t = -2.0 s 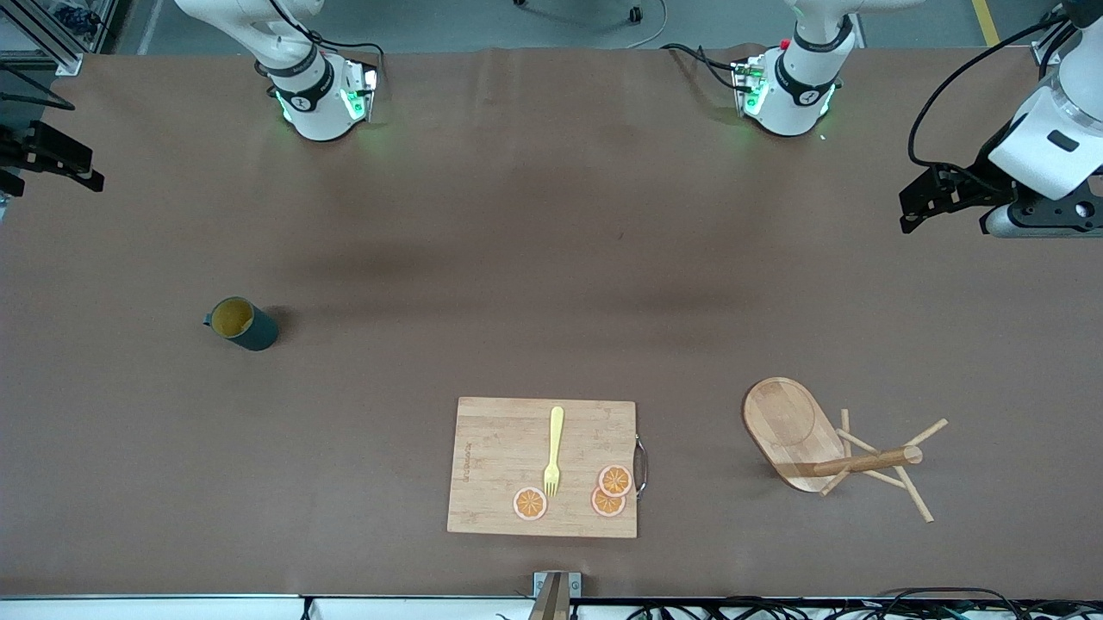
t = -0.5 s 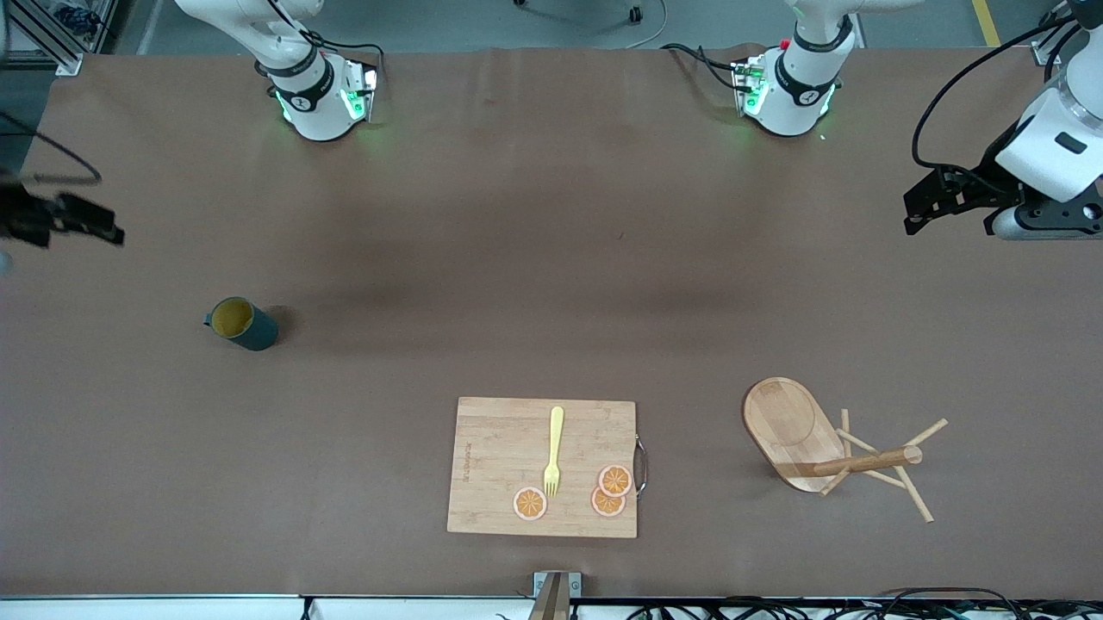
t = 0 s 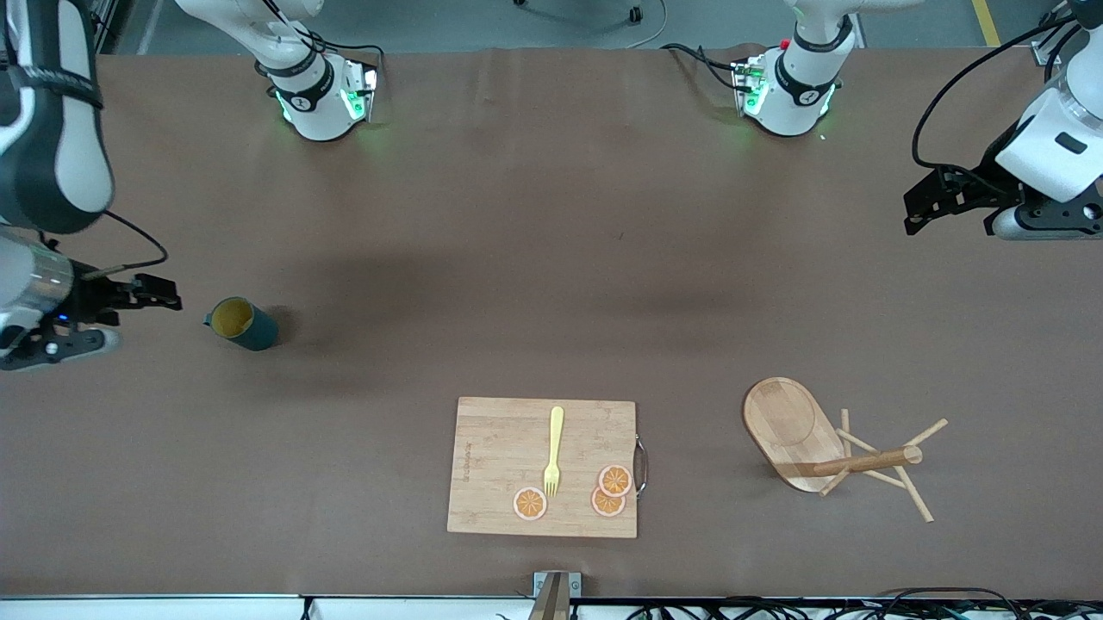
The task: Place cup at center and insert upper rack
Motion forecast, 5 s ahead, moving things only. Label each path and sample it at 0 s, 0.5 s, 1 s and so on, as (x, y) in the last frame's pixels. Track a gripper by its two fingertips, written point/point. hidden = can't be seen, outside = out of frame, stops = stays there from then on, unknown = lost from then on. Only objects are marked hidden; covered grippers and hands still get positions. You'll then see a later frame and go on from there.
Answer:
dark teal cup: (243, 324) (243, 324) (243, 324) (253, 319) (313, 303) (440, 282) (534, 275) (557, 274) stops
robot's left gripper: (911, 230)/(984, 229) (911, 230)/(984, 229) (912, 230)/(985, 229) (912, 230)/(985, 230) (911, 230)/(984, 230) (908, 230)/(981, 230) (905, 233)/(978, 233) (890, 239)/(961, 240) (821, 251)/(887, 248) (740, 277)/(800, 270) (622, 275)/(675, 258)
robot's right gripper: (121, 320)/(179, 305) (168, 336)/(215, 314) (191, 342)/(231, 321) (226, 329)/(236, 324) (268, 311)/(270, 310) (425, 272)/(428, 272) (522, 266)/(524, 267) (540, 267)/(543, 268) (531, 264)/(563, 276) (451, 261)/(505, 268) (228, 285)/(289, 279)

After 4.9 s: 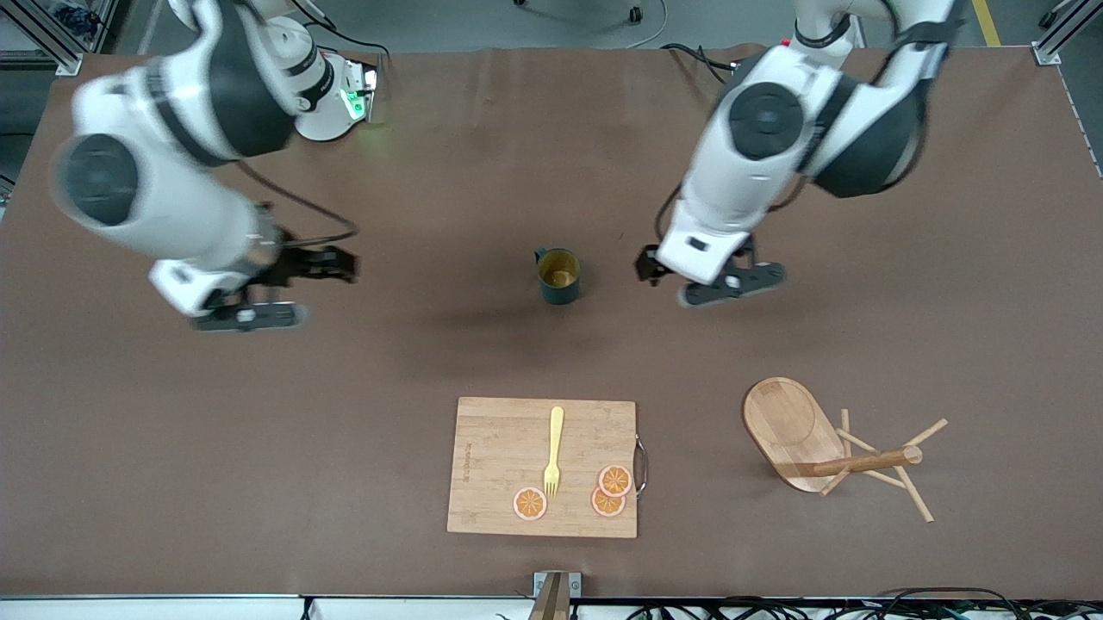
dark teal cup: (557, 276) (557, 276) (557, 276) (557, 276) (557, 276) (560, 283) (561, 289) (599, 297) (680, 336) (737, 375) (769, 406)
robot's left gripper: (653, 281)/(708, 266) (564, 267)/(611, 243) (513, 253)/(551, 229) (512, 257)/(544, 236) (535, 268)/(558, 250) (545, 276)/(555, 268) (538, 277)/(545, 272) (569, 284)/(578, 276) (653, 315)/(661, 306) (732, 360)/(736, 349) (770, 398)/(769, 385)
robot's right gripper: (286, 281)/(346, 276) (132, 290)/(195, 287) (72, 289)/(138, 290) (41, 289)/(111, 291) (59, 268)/(126, 268) (49, 230)/(117, 230) (36, 202)/(106, 202) (16, 182)/(90, 182) stops

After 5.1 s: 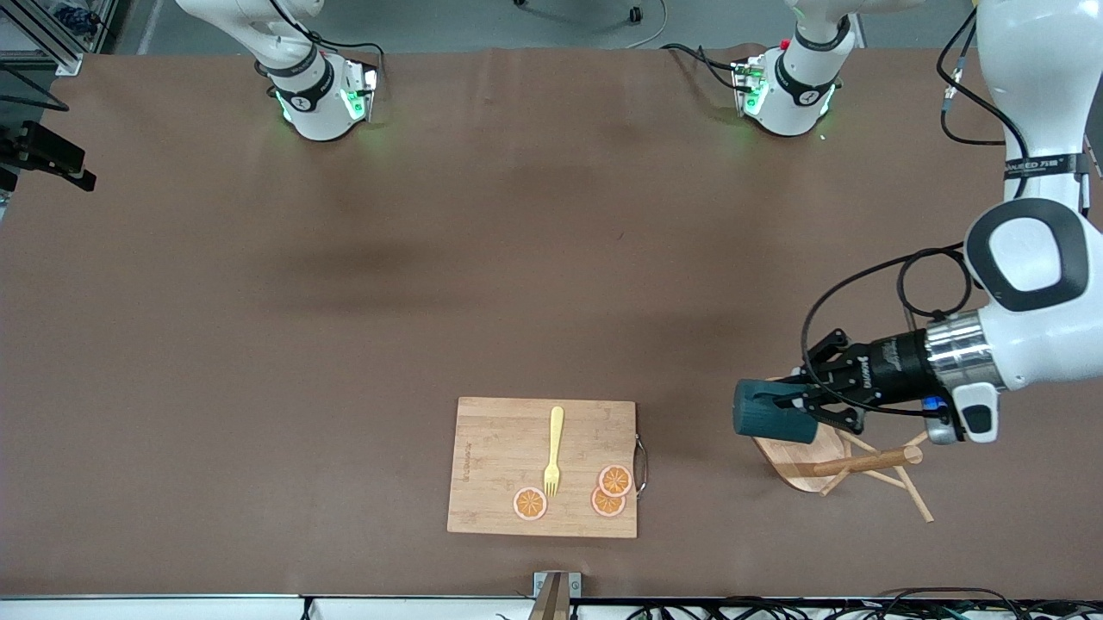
dark teal cup: (774, 410) (789, 415) (803, 419) (822, 417) (839, 415) (838, 424) (851, 433) (838, 441) stops
robot's left gripper: (779, 403)/(778, 390) (811, 421)/(808, 408) (814, 427)/(811, 413) (836, 408)/(834, 395) (851, 403)/(850, 392) (851, 410)/(849, 400) (868, 419)/(864, 409) (871, 430)/(859, 400) (882, 419)/(873, 374) (857, 357)/(898, 328) (891, 290)/(958, 276)

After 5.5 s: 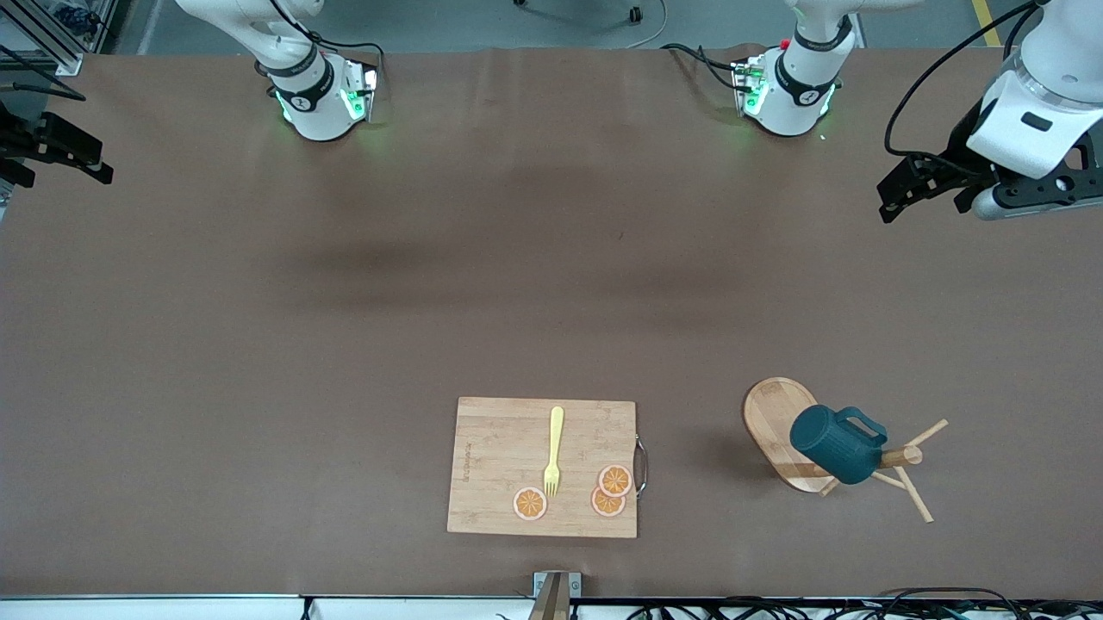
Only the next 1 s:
robot's left gripper: (887, 218)/(955, 208) (920, 200)/(991, 201) (922, 197)/(994, 199)

